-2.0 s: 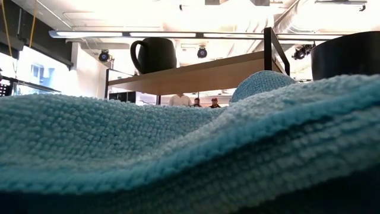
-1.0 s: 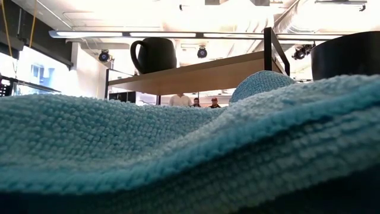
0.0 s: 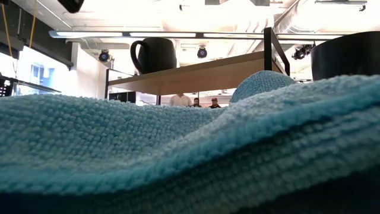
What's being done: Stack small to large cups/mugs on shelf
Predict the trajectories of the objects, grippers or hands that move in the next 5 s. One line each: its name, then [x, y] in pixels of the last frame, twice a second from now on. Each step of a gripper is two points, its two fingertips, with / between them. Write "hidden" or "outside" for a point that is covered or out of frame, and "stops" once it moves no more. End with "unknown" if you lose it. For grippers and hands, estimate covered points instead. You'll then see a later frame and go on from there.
right gripper: outside outside outside [354, 21]/[347, 18] [352, 40]/[342, 38] [351, 56]/[339, 56] [353, 62]/[340, 62] [356, 68]/[341, 69] [357, 73]/[341, 74] [363, 71]/[343, 75] [368, 73]/[343, 77]

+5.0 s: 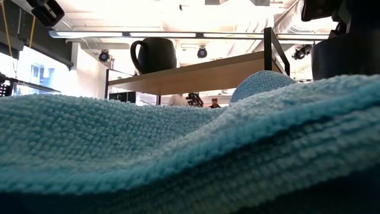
tall black cup: [357, 102] [365, 82] [356, 39] [354, 18] [329, 12] [303, 7] [276, 2] [237, 2] [217, 8] [207, 16] [198, 25]
right gripper: [368, 73]/[343, 77] [374, 65]/[350, 70] [367, 15]/[344, 21] outside outside outside outside outside outside outside [197, 13]/[206, 19]

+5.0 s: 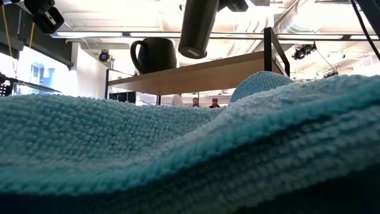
tall black cup: [198, 25] [199, 30] [198, 35] [198, 37] [198, 39] stops
right gripper: [197, 13]/[206, 19] [197, 18]/[206, 23] [195, 23]/[204, 28] [194, 26]/[203, 30] [195, 27]/[204, 31] [195, 28]/[204, 32] [196, 29]/[204, 33] [197, 29]/[203, 33] [198, 30]/[202, 32] [202, 26]/[206, 29] [208, 21]/[213, 25]

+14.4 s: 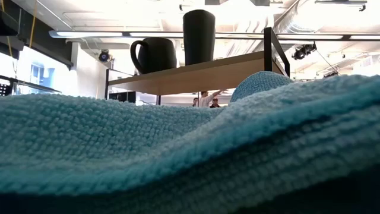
green cup: hidden hidden hidden hidden [54, 78] [61, 83] [85, 74] [84, 87] [85, 91] [81, 90] [87, 93]
left gripper: outside outside outside outside [58, 73]/[74, 77] [65, 78]/[82, 82] [88, 69]/[102, 74] [88, 69]/[104, 75] [89, 69]/[106, 76] [63, 63]/[89, 73] outside

